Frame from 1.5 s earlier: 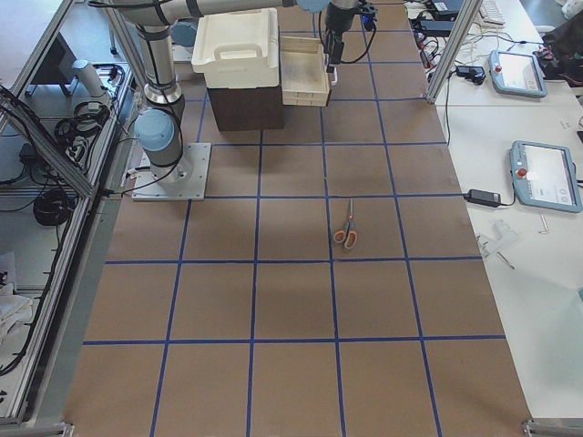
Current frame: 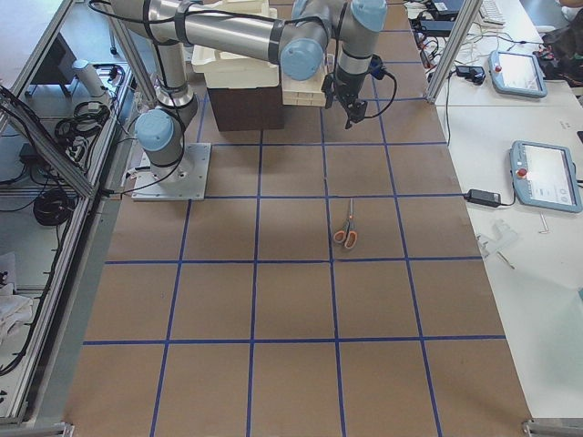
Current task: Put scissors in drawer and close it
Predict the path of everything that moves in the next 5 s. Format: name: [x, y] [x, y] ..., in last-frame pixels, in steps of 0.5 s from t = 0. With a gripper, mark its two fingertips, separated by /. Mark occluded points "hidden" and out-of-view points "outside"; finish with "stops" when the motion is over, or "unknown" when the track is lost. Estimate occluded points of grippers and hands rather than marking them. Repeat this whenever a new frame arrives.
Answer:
orange-handled scissors: [347, 229] [347, 229] [347, 229] [347, 229] [347, 229] [347, 229] [347, 230] [348, 222] [351, 194] [354, 165] [350, 131]
robot's right gripper: [329, 108]/[347, 127] [324, 149]/[350, 163] [334, 198]/[361, 203] [334, 215]/[361, 215] [335, 223]/[361, 223] [335, 225]/[359, 225] [340, 227]/[353, 227] [341, 226]/[351, 226] [345, 212]/[354, 212] [350, 167]/[360, 168] [349, 126]/[359, 127]

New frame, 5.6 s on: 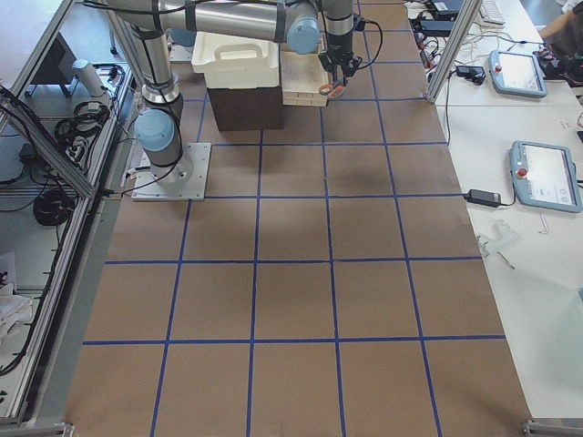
orange-handled scissors: [336, 83] [328, 76] [320, 69] [313, 64] [310, 66] [307, 68] [305, 70] [303, 72] stops
robot's right gripper: [336, 83]/[345, 85] [324, 67]/[332, 68] [312, 62]/[321, 62] [309, 64]/[318, 64] [308, 68]/[316, 68] [304, 70]/[312, 69] [300, 70]/[308, 70] [297, 71]/[305, 71] [295, 70]/[308, 70] [307, 56]/[330, 56] [330, 60]/[356, 65]

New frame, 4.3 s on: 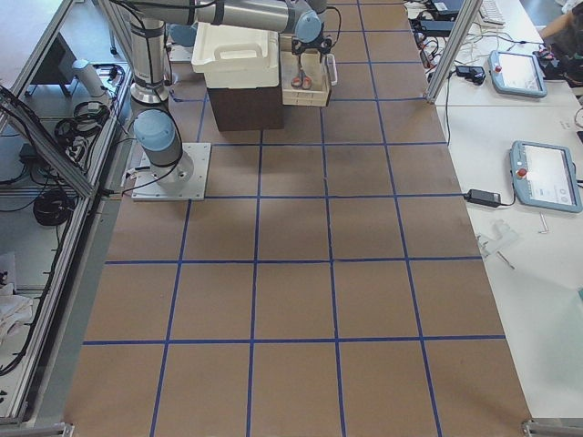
robot's left gripper: outside outside outside outside outside outside outside outside outside [331, 10]/[340, 19] [345, 46]/[356, 55]
robot's right gripper: [301, 63]/[318, 63] [323, 56]/[348, 59] [331, 59]/[357, 67] [330, 57]/[347, 72] [326, 63]/[335, 80] [326, 64]/[333, 79] [327, 65]/[333, 81] stops

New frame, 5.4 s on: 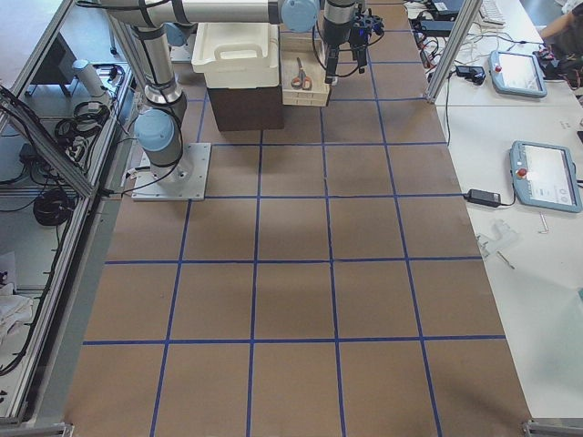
wooden drawer with white handle: [305, 71] [305, 71] [305, 71] [305, 71] [305, 71] [303, 71] [297, 70] [286, 70] [275, 69] [267, 69] [263, 69]
robot's left gripper: [356, 60]/[362, 72] [354, 68]/[356, 81] [349, 73]/[353, 86] [339, 78]/[344, 91] [333, 78]/[337, 92] [332, 76]/[336, 90] [328, 74]/[332, 88] [320, 70]/[324, 85] [308, 66]/[312, 80] [295, 64]/[297, 79] [284, 60]/[285, 76]

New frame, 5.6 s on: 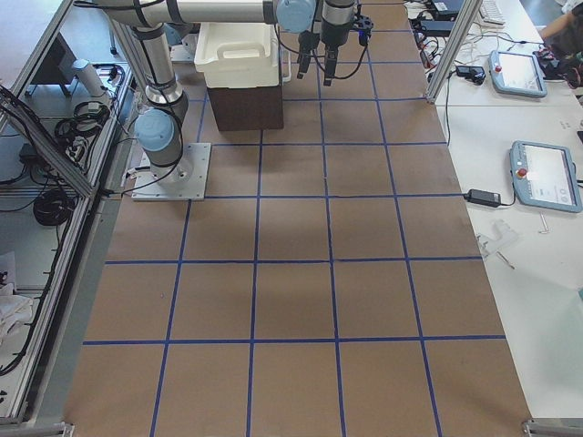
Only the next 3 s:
robot's left gripper: [299, 63]/[300, 77] [319, 37]/[318, 49] outside/[317, 1] outside stops

